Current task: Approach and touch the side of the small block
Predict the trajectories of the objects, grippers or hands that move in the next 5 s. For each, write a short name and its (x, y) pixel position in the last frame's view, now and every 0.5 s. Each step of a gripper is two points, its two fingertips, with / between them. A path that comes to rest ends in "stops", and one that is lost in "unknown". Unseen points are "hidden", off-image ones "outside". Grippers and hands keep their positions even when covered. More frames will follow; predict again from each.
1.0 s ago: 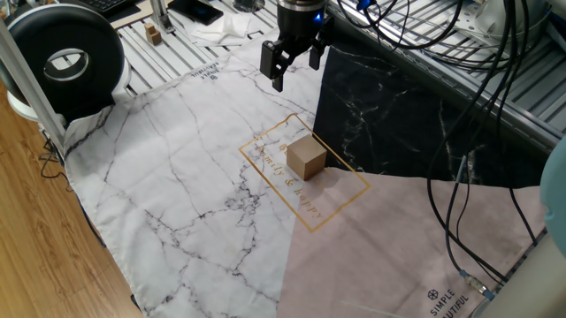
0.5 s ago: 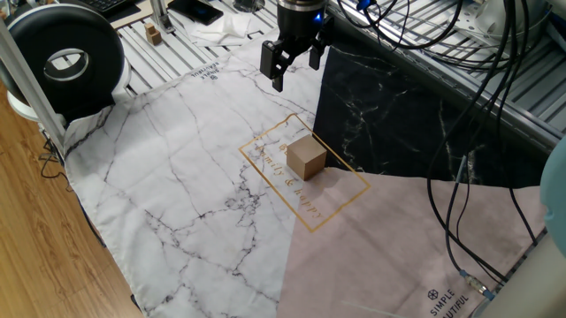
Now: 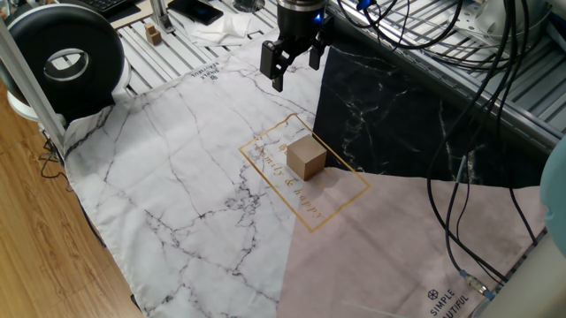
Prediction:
gripper: (278, 89)/(312, 70) (290, 74)/(291, 74) (286, 64)/(286, 64) (285, 83)/(286, 83) (289, 106)/(290, 106) (304, 115)/(304, 114) (307, 121)/(307, 121) (312, 141)/(312, 141) (314, 154)/(314, 154) (312, 153)/(313, 153) (315, 163)/(315, 162)

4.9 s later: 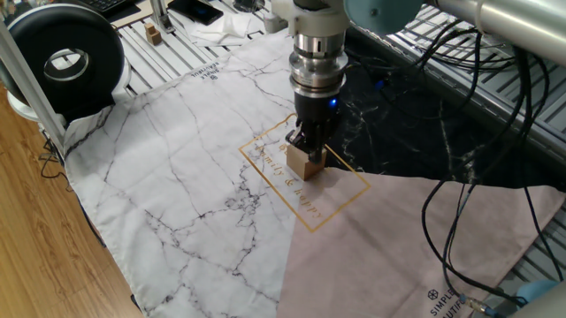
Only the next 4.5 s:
gripper: (314, 161)/(314, 160) (317, 165)/(318, 165) (322, 166)/(322, 166) (321, 164)/(321, 164) (318, 162)/(319, 162) (315, 158)/(316, 158) (315, 154)/(316, 154) (316, 154)/(316, 154) (313, 155)/(314, 154) (285, 131)/(286, 130)

